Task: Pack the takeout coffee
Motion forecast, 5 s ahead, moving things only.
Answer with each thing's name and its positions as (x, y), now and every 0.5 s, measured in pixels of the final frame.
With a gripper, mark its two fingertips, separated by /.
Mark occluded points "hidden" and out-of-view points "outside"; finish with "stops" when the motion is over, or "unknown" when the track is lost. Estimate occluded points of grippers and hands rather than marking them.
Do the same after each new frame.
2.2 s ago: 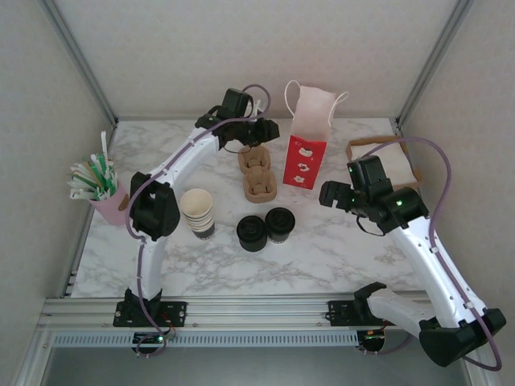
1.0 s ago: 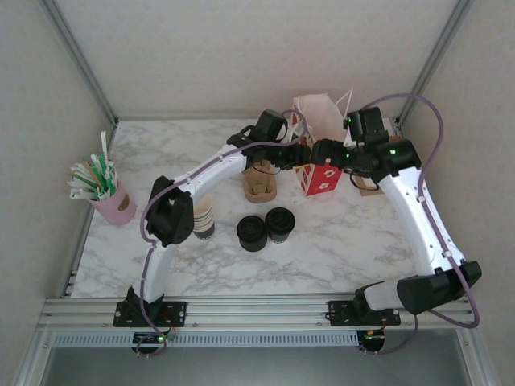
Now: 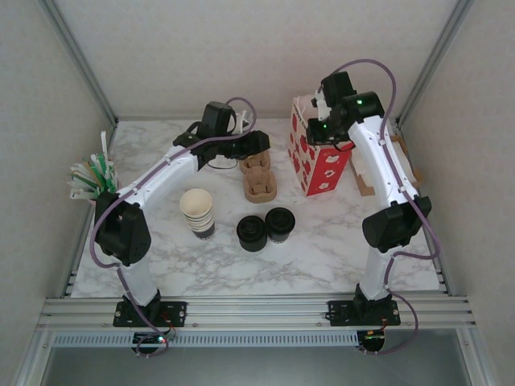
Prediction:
red and white paper bag: (320, 146) (320, 146) (321, 155) (323, 167) (325, 178) (326, 184) (328, 188) stops
robot's left gripper: (261, 149)/(270, 145) (261, 149)/(269, 145) (260, 149)/(269, 145) (259, 150)/(268, 146) (261, 152)/(269, 148) (288, 167)/(295, 165) (297, 167)/(303, 166) (296, 171)/(303, 169) (286, 168)/(296, 165) (235, 146)/(254, 136) (200, 140)/(215, 125)
robot's right gripper: (313, 140)/(319, 140) (317, 144)/(317, 144) (331, 161)/(331, 161) (343, 182)/(343, 182) (342, 187)/(342, 187) (344, 189)/(344, 189) (345, 192)/(346, 191) (334, 187)/(349, 184) (311, 175)/(345, 171) (269, 171)/(301, 161) (229, 162)/(251, 154)

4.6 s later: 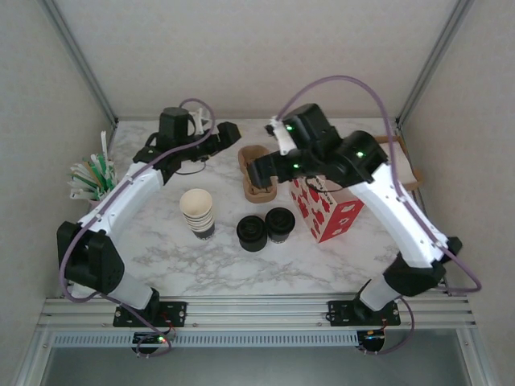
robot's left gripper: (222, 145)/(240, 134) (199, 139)/(214, 124) (213, 152)/(221, 143) (224, 163)/(229, 158) (230, 167)/(234, 163) (230, 167)/(234, 164) (230, 170)/(234, 166) (231, 172)/(234, 168) (232, 172)/(236, 168) (230, 171)/(235, 166) (230, 168)/(235, 163)
robot's right gripper: (254, 172)/(285, 161) (229, 164)/(248, 156) (246, 163)/(256, 160) (253, 166)/(263, 165) (251, 167)/(262, 166) (252, 171)/(264, 169) (253, 170)/(265, 168) (254, 169)/(264, 168) (254, 168)/(263, 168) stops

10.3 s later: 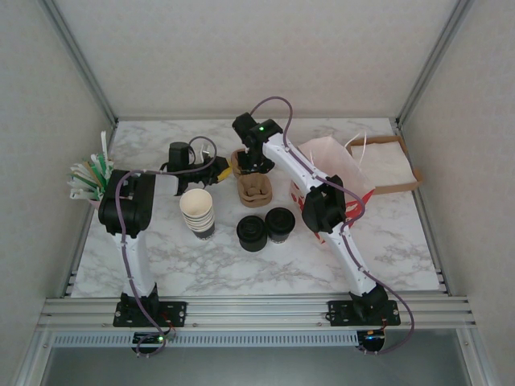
brown pulp cup carrier: (252, 175) (252, 175) (251, 175) (251, 175) (251, 175) (251, 175) (251, 174) (247, 168) (241, 160) (236, 152) (260, 145)
robot's left gripper: (231, 171)/(233, 166) (231, 171)/(233, 166) (231, 173)/(233, 168) (231, 175)/(233, 170) (230, 176)/(233, 170) (230, 178)/(234, 170) (230, 178)/(233, 171) (230, 181)/(234, 173) (230, 179)/(234, 171) (224, 166)/(233, 152) (215, 157)/(227, 141)
robot's right gripper: (248, 172)/(255, 172) (248, 173)/(255, 172) (247, 172)/(255, 172) (247, 173)/(255, 172) (247, 173)/(255, 172) (247, 173)/(255, 172) (247, 173)/(255, 172) (245, 168)/(253, 167) (241, 154)/(250, 153) (231, 151)/(239, 150) (254, 145)/(263, 143)

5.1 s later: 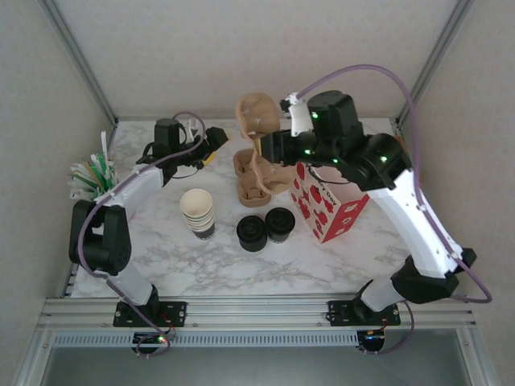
brown pulp cup carrier: (265, 144) (291, 145) (317, 146) (344, 147) (341, 152) (338, 156) (337, 162) (333, 164) (334, 165) stops
robot's left gripper: (215, 154)/(228, 138) (238, 139)/(255, 129) (283, 160)/(298, 156) (303, 162)/(313, 158) (310, 159)/(310, 159) (301, 158)/(301, 158) (299, 160)/(299, 160) (298, 161)/(298, 161) (298, 162)/(298, 162) (298, 163)/(298, 163) (291, 166)/(291, 166)
robot's right gripper: (262, 144)/(271, 142) (324, 137)/(334, 136) (347, 142)/(358, 142) (339, 147)/(349, 147) (334, 151)/(345, 150) (330, 155)/(341, 154) (331, 160)/(341, 159) (326, 162)/(336, 161) (328, 165)/(338, 163) stops

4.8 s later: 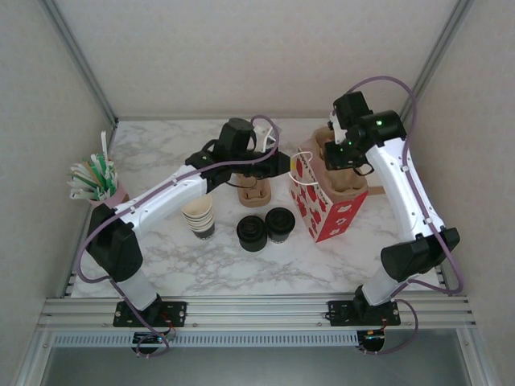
brown pulp cup carrier: (340, 163) (335, 166) (333, 169) (332, 173) (329, 180) (326, 188) (323, 197) (321, 204) stops
robot's left gripper: (293, 166)/(293, 166) (291, 166)/(291, 166) (291, 166)/(291, 166) (291, 165)/(291, 165) (291, 165)/(291, 165) (291, 165)/(291, 165) (291, 165)/(291, 165) (291, 165)/(291, 165) (292, 163)/(292, 163) (284, 162)/(294, 158) (280, 159)/(296, 153)
robot's right gripper: (333, 164)/(343, 162) (327, 167)/(337, 166) (328, 170)/(338, 168) (326, 175)/(336, 174) (324, 183)/(333, 182) (320, 190)/(329, 189) (319, 199)/(328, 198) (317, 207)/(327, 206) (315, 208)/(330, 207) (312, 200)/(334, 198) (311, 186)/(341, 185)

